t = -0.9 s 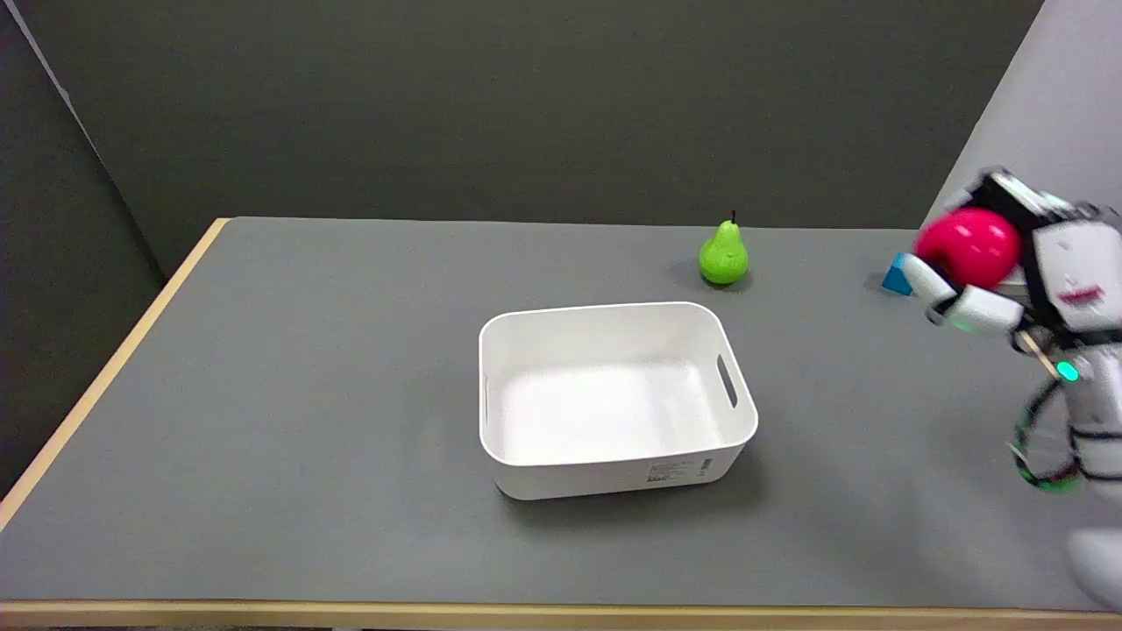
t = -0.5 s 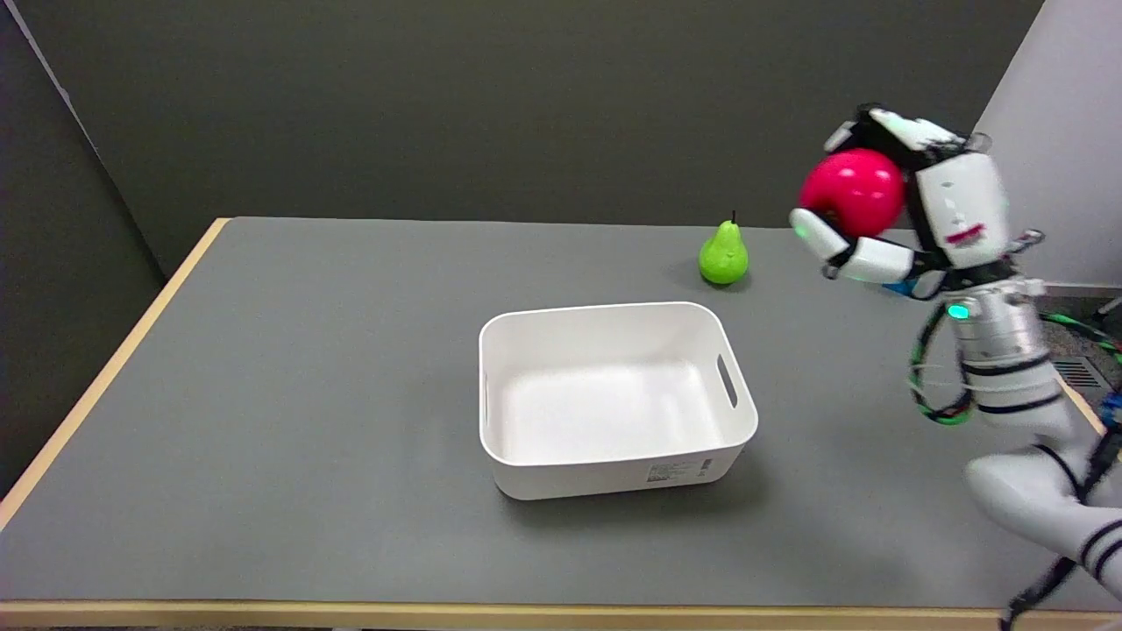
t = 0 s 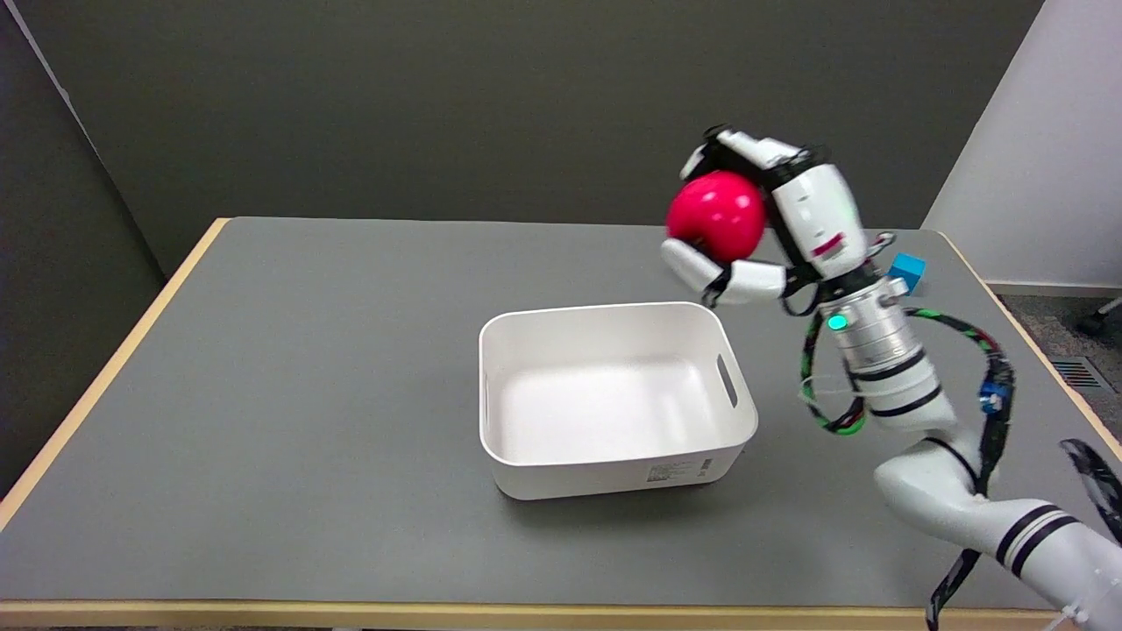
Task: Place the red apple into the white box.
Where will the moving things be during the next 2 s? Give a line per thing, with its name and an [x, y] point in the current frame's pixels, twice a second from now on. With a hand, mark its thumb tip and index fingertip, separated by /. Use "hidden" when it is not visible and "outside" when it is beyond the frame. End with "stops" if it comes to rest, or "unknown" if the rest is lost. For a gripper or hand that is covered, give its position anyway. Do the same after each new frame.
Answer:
red apple: [717, 219] [654, 293] [653, 322] [653, 352] [652, 370]
white robot hand: [666, 247]/[685, 174] [610, 324]/[621, 256] [617, 337]/[619, 259] [624, 350]/[618, 261] [628, 358]/[617, 263]

